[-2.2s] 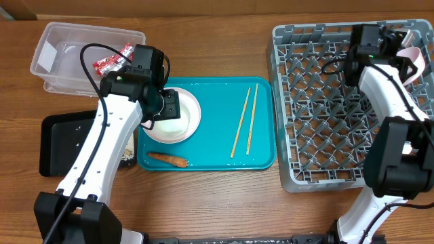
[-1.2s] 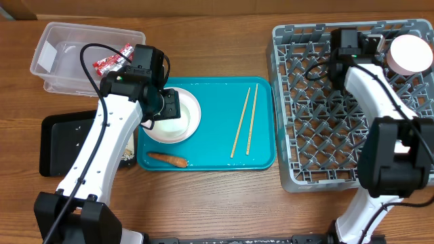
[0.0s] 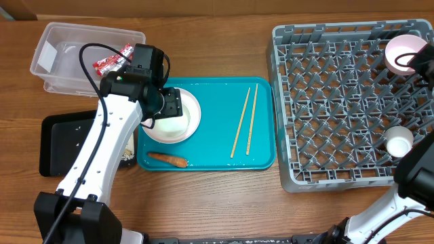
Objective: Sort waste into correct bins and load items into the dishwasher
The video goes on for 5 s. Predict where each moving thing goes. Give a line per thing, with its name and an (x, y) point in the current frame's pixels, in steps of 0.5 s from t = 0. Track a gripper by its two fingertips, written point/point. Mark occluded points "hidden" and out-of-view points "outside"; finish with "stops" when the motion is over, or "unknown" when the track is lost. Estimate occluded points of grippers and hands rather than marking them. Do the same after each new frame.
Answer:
pink bowl: (406, 54) hidden hidden (416, 68) (397, 66) (379, 65) (364, 65) hidden (359, 66) stops
white bowl: (170, 119) (170, 119) (170, 119) (170, 119) (170, 119) (170, 119) (170, 119) (170, 119) (170, 119) (170, 119) (182, 110)
robot's left gripper: (154, 112)/(178, 108) (154, 113)/(178, 109) (154, 113)/(178, 109) (154, 113)/(178, 109) (154, 113)/(178, 109) (154, 113)/(178, 109) (154, 114)/(178, 110) (132, 125)/(155, 118) (86, 146)/(111, 129) stops
robot's right gripper: (421, 57)/outside (428, 66)/(429, 66) outside outside (397, 62)/(399, 62) (370, 61)/(385, 60) (346, 68)/(369, 68) (274, 61)/(298, 61) (186, 110)/(206, 100) (183, 121)/(196, 116) (193, 121)/(193, 121)

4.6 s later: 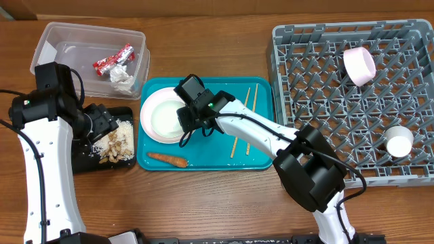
white bowl: (170, 119) (192, 101) (240, 54) (370, 50) (403, 81) (426, 91) hidden (422, 94) (409, 95) (398, 96) (397, 97)
robot's right gripper: (185, 121)/(194, 117) (194, 121)/(194, 121) (283, 47)/(283, 47) (384, 61)/(384, 61) (401, 79)/(401, 79) outside outside outside (390, 89)/(413, 88) (329, 56)/(357, 60) (241, 104)/(260, 101)

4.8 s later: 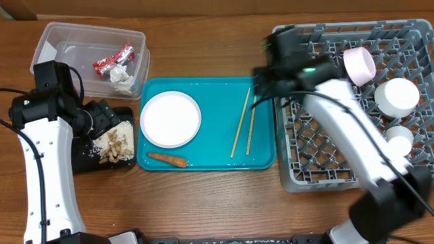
wooden chopstick: (240, 123) (241, 122) (241, 122) (253, 113) (296, 94) hidden hidden hidden hidden hidden hidden
wooden chopstick: (252, 119) (252, 119) (252, 119) (252, 119) (252, 119) (252, 119) (252, 119) (252, 119) (261, 108) (284, 79) (295, 94)
robot's right gripper: (259, 81)/(283, 79) (235, 122)/(252, 121) (238, 129)/(242, 129) (247, 115)/(247, 115) (303, 98)/(303, 98) (292, 121)/(302, 120) (258, 85)/(271, 83) (247, 123)/(261, 122) (251, 130)/(252, 130) (262, 100)/(262, 100) (302, 106)/(302, 106)

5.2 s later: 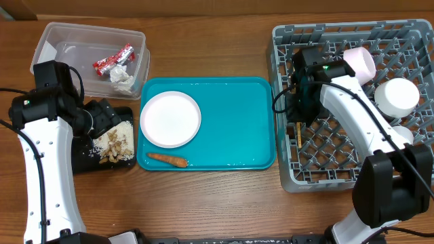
pale pink plate: (170, 119) (170, 119) (170, 119) (182, 119) (211, 118) (282, 71) (337, 46) (342, 54) (317, 64) (307, 70) (308, 71)
robot's left gripper: (89, 142)/(116, 122) (89, 142)/(116, 121) (89, 142)/(116, 121) (89, 142)/(117, 121) (89, 142)/(117, 121) (89, 141)/(116, 120) (88, 140)/(116, 119) (88, 140)/(116, 119) (88, 140)/(116, 119) (88, 141)/(117, 119) (111, 148)/(140, 126)
robot's right gripper: (298, 118)/(300, 118) (274, 82)/(289, 81) (201, 100)/(215, 94) (203, 121)/(210, 119) (242, 115)/(242, 115) (293, 67)/(293, 67) (383, 56)/(383, 56) (366, 71)/(366, 71) (332, 76)/(332, 76) (292, 89)/(308, 88) (313, 79)/(344, 83)

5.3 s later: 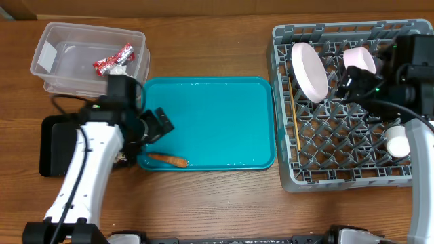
small carrot: (168, 160) (168, 160) (168, 160) (167, 157) (165, 152) (163, 147) (116, 148) (77, 151) (78, 160) (78, 160) hidden
robot's left gripper: (143, 149)/(170, 128) (166, 152)/(192, 133) (167, 165)/(191, 144) (170, 165)/(188, 151) (175, 159)/(180, 155) (165, 149)/(169, 145) (96, 131)/(100, 127) (83, 157)/(86, 152) (80, 166)/(95, 150) (112, 113)/(145, 102) (133, 137)/(168, 132)
robot's right gripper: (336, 87)/(370, 101) (335, 90)/(371, 105) (335, 90)/(371, 105) (335, 91)/(371, 105) (335, 91)/(371, 105) (335, 91)/(371, 105) (335, 91)/(371, 105) (335, 91)/(371, 105) (335, 91)/(371, 105) (327, 76)/(362, 86) (310, 114)/(342, 123)

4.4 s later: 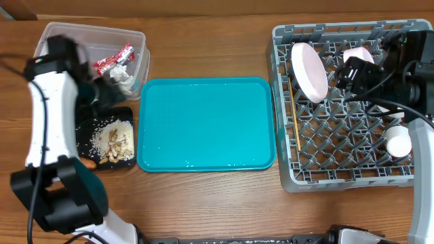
robot's left gripper: (96, 117)/(126, 101) (133, 138)/(168, 133) (121, 142)/(160, 143) (109, 170)/(151, 172) (111, 179)/(153, 181) (111, 179)/(153, 181) (111, 180)/(153, 181) (111, 180)/(153, 181) (111, 180)/(153, 181) (111, 180)/(153, 181) (110, 169)/(152, 172)
robot's right gripper: (334, 75)/(369, 87) (310, 109)/(342, 119) (317, 110)/(352, 115) (326, 150)/(365, 153) (326, 153)/(365, 156) (327, 147)/(367, 149) (315, 138)/(354, 133) (309, 139)/(346, 134) stops

